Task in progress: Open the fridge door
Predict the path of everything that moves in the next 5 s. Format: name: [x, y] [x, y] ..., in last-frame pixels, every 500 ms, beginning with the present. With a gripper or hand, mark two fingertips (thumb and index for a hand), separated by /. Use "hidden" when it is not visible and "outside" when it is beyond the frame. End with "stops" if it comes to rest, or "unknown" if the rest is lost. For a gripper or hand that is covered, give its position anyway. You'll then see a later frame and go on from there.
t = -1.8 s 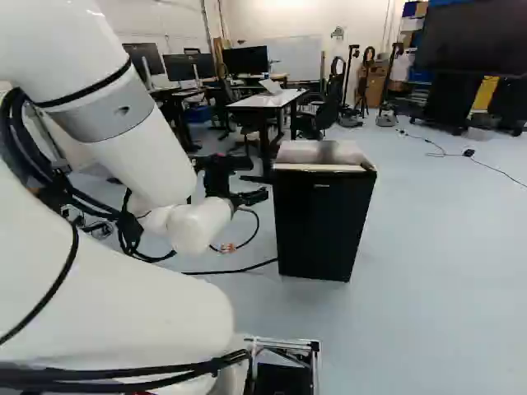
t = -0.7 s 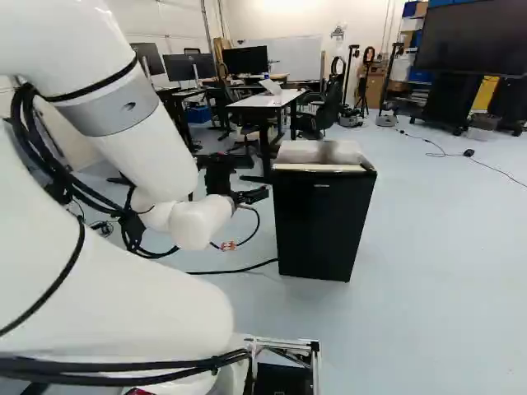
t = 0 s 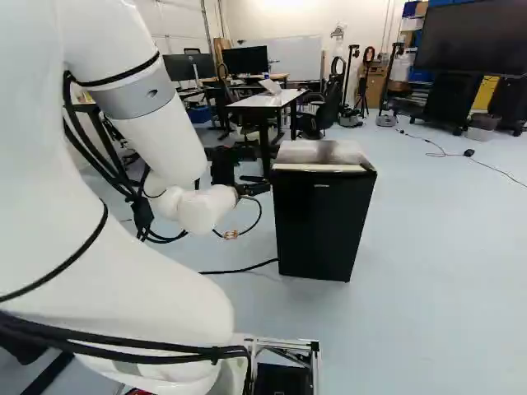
robot's right gripper: [230, 182]/[265, 183] [230, 179]/[264, 182] [227, 177]/[260, 181] [224, 173]/[256, 179] [224, 175]/[254, 182] [227, 176]/[255, 183] [232, 176]/[258, 185] [238, 177]/[262, 187] [243, 173]/[265, 185] [249, 168]/[269, 182] [254, 165]/[272, 180]

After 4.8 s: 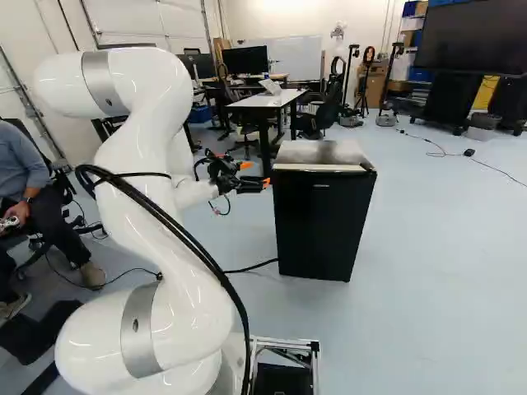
robot's right gripper: [252, 166]/[271, 181] [258, 165]/[276, 181] [265, 170]/[282, 186] [271, 172]/[288, 188] [273, 176]/[290, 192] [272, 180]/[290, 196] [268, 179]/[286, 195] [263, 177]/[282, 193] [264, 175]/[282, 190] stops

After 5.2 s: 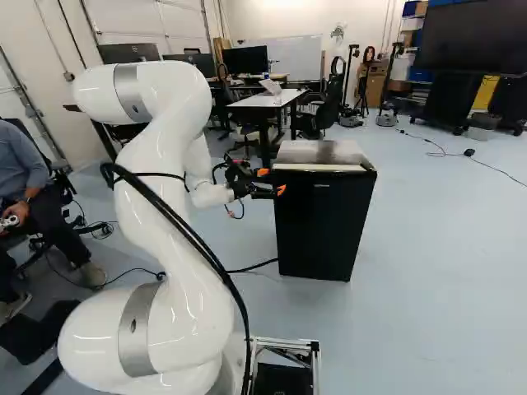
black mini fridge door: [320, 223] [321, 223] [321, 233] [323, 238] [330, 248] [337, 255] [340, 257] [340, 258] [342, 259] [351, 263] [368, 267]
robot's right gripper: [269, 172]/[286, 188] [275, 174]/[292, 191] [280, 182]/[297, 199] [289, 195]/[304, 217] [300, 213]/[312, 241] [306, 220]/[315, 250] [308, 218]/[317, 249] [320, 215]/[326, 247] [340, 217]/[342, 252] [361, 222]/[357, 260] [383, 233]/[371, 272]

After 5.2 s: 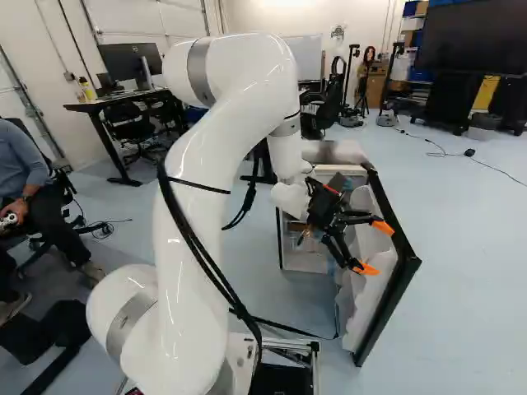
black mini fridge door: [375, 267] [388, 268] stops
human hand: [1, 215]/[10, 225] [1, 215]/[10, 225] [2, 215]/[10, 226] [4, 215]/[11, 226] [5, 215]/[12, 226] [5, 215]/[12, 226] [6, 215]/[12, 226] [11, 218]/[16, 226] [28, 214]/[38, 219] outside outside
robot's right gripper: [392, 236]/[379, 275] [418, 241]/[399, 281] [436, 244]/[413, 284] [422, 234]/[412, 277] [398, 222]/[405, 262] [370, 212]/[389, 246] [344, 207]/[369, 235] [340, 205]/[366, 232] [329, 199]/[356, 223] [308, 190]/[337, 210] [277, 183]/[309, 196]

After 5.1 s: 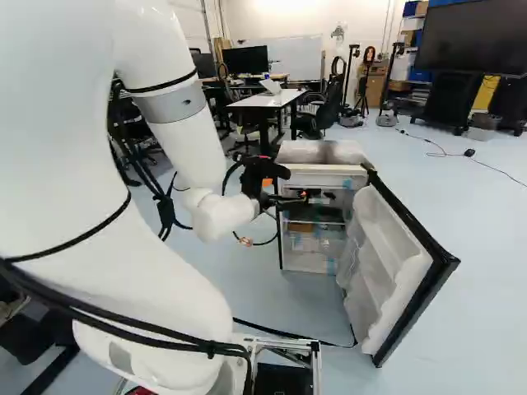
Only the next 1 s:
robot's right gripper: [271, 183]/[304, 195] [247, 184]/[282, 190] [232, 187]/[268, 189]

